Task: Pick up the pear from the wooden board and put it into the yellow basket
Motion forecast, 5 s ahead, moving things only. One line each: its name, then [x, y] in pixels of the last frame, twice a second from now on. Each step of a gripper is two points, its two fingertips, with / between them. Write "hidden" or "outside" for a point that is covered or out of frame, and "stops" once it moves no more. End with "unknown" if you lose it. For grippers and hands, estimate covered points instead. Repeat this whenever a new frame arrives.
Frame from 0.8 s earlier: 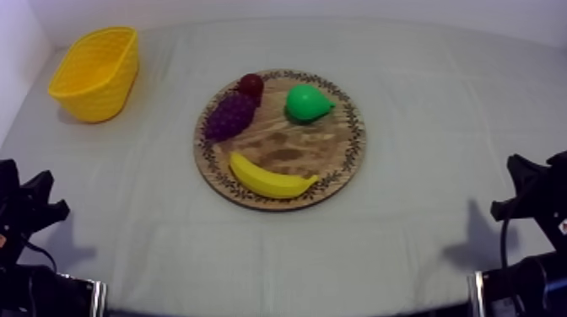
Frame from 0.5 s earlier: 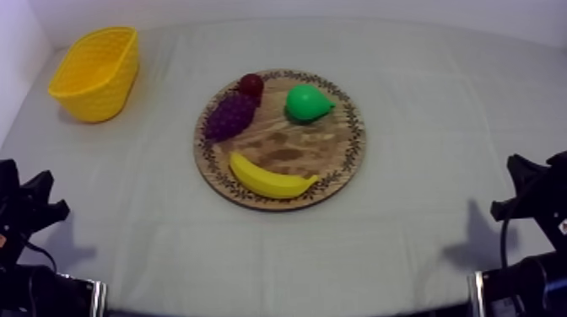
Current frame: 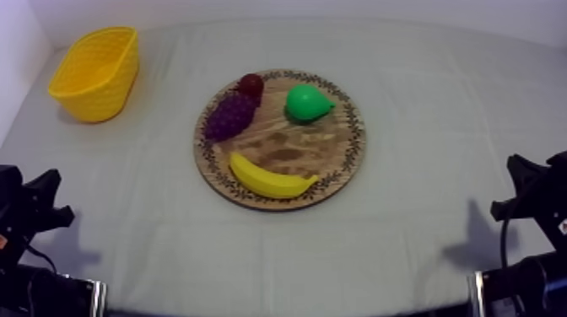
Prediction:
robot's left gripper: [57, 175]/[57, 175] [87, 171]/[87, 171] [109, 132]/[109, 132] [170, 61]/[170, 61] [245, 27]/[245, 27] [292, 16]/[292, 16] [320, 28]/[320, 28] [299, 26]/[303, 39] [275, 24]/[292, 64] [283, 38]/[306, 82] [290, 74]/[311, 112]

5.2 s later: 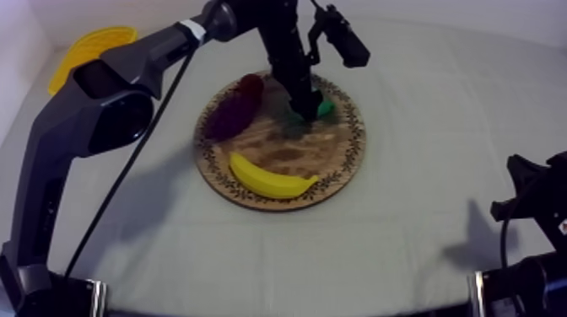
green pear: [308, 103] [307, 100] [308, 91] [289, 45] [181, 33] [85, 38] [100, 72] [104, 84] [95, 92] [92, 90] [91, 89]
robot's left gripper: [290, 82]/[311, 119] [295, 90]/[312, 115] [293, 85]/[311, 111] [270, 36]/[294, 65] [170, 31]/[194, 49] [73, 41]/[99, 47] [76, 57]/[104, 59] [73, 58]/[112, 56] [64, 48]/[83, 45] [53, 50]/[58, 50] [49, 124]/[50, 124]

